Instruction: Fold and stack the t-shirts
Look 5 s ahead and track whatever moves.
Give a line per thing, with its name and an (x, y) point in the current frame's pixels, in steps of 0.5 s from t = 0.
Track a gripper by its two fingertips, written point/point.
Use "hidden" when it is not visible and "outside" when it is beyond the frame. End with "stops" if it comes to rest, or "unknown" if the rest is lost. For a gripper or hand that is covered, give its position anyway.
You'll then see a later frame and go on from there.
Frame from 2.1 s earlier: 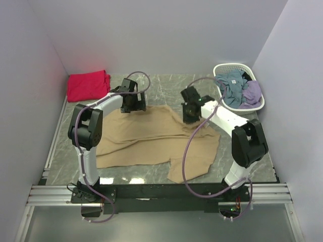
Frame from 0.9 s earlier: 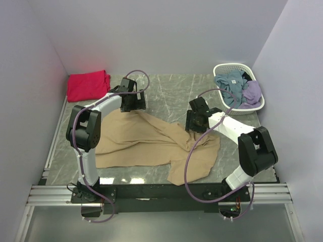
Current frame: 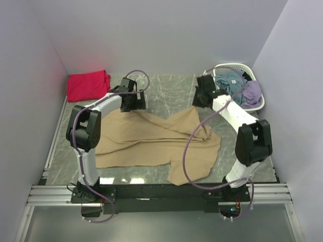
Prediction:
tan t-shirt: (159, 142) (160, 137) (160, 135) (159, 134) stops
robot's left gripper: (130, 111)/(145, 109) (129, 102)/(144, 99) (124, 112)/(138, 108) (116, 100)/(130, 95) (112, 100)/(126, 95) (112, 102)/(126, 97) (111, 104)/(124, 99) (114, 103)/(120, 101) (117, 102)/(117, 102) (115, 100)/(115, 100) (112, 104)/(112, 104)
robot's right gripper: (196, 105)/(196, 105) (197, 86)/(197, 86) (203, 80)/(203, 80) (198, 80)/(204, 83) (196, 83)/(203, 86) (194, 88)/(200, 91) (192, 86)/(197, 89) (192, 87)/(194, 88) (192, 89)/(192, 89) (196, 86)/(196, 86) (200, 86)/(200, 86)

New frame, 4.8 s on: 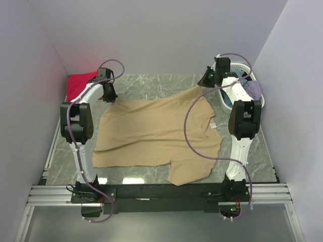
tan t-shirt: (158, 133) (158, 133) (158, 133) (158, 132) (158, 132) (157, 132) (157, 132) (157, 135) (157, 138) (158, 140) (159, 142)
robot's left gripper: (114, 102)/(114, 102) (111, 99)/(111, 99) (100, 104)/(115, 100) (99, 106)/(113, 103) (110, 103)/(110, 103) (104, 105)/(104, 105) (102, 101)/(102, 101) (109, 99)/(109, 99) (106, 105)/(106, 105) (106, 119)/(106, 119) (98, 127)/(98, 127)
robot's right gripper: (198, 84)/(198, 84) (200, 83)/(200, 83) (199, 85)/(199, 85) (199, 85)/(199, 85) (199, 86)/(199, 86) (204, 86)/(204, 86) (203, 89)/(203, 89) (203, 92)/(203, 92) (200, 94)/(200, 94) (202, 110)/(202, 110) (209, 116)/(209, 116)

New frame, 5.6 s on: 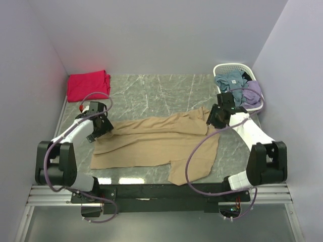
robot's left gripper: (95, 140)/(108, 131) (107, 121)/(120, 114) (114, 124)/(127, 117) (115, 124)/(129, 118) (116, 125)/(129, 119) (118, 127)/(131, 121) stops
robot's right gripper: (208, 124)/(215, 127) (201, 116)/(206, 119) (203, 121)/(209, 124) (205, 125)/(208, 127) (207, 123)/(207, 123) (198, 135)/(198, 135) (197, 139)/(213, 144) (183, 125)/(197, 129) (183, 126)/(192, 128) (185, 131)/(187, 132) (185, 128)/(185, 128)

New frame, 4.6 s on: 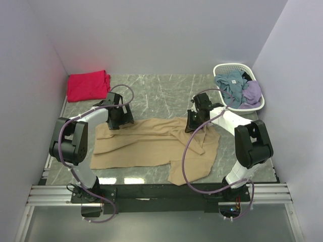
robot's right gripper: (185, 131)/(186, 132) (184, 129)/(184, 129) (177, 156)/(182, 156) (190, 140)/(200, 142) (186, 146)/(192, 150) (186, 143)/(191, 146) (188, 144)/(192, 147) (190, 145)/(190, 145) (182, 150)/(182, 150) (181, 156)/(193, 159) (202, 122)/(213, 127)

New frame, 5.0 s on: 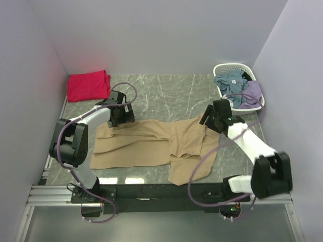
tan t-shirt: (158, 146) (158, 146) (159, 145) (162, 142) (166, 140) (169, 138) stops
robot's left gripper: (118, 126)/(133, 121) (117, 126)/(132, 122) (117, 128)/(132, 124) (114, 128)/(129, 124) (109, 128)/(125, 122) (114, 139)/(129, 133) (110, 137)/(126, 130) (105, 138)/(119, 129) (106, 136)/(119, 126) (108, 135)/(119, 126) (108, 134)/(116, 128)
robot's right gripper: (201, 122)/(212, 127) (201, 117)/(207, 120) (203, 114)/(203, 114) (212, 108)/(212, 108) (214, 104)/(214, 104) stops

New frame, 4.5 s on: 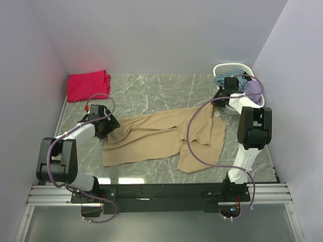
robot's left gripper: (108, 135)/(119, 126) (108, 134)/(116, 128) (108, 130)/(112, 127) (106, 134)/(111, 130) (105, 137)/(111, 133) (108, 135)/(108, 135) (104, 126)/(104, 126) (101, 123)/(101, 123) (101, 131)/(111, 123) (101, 137)/(111, 128) (102, 136)/(111, 128)

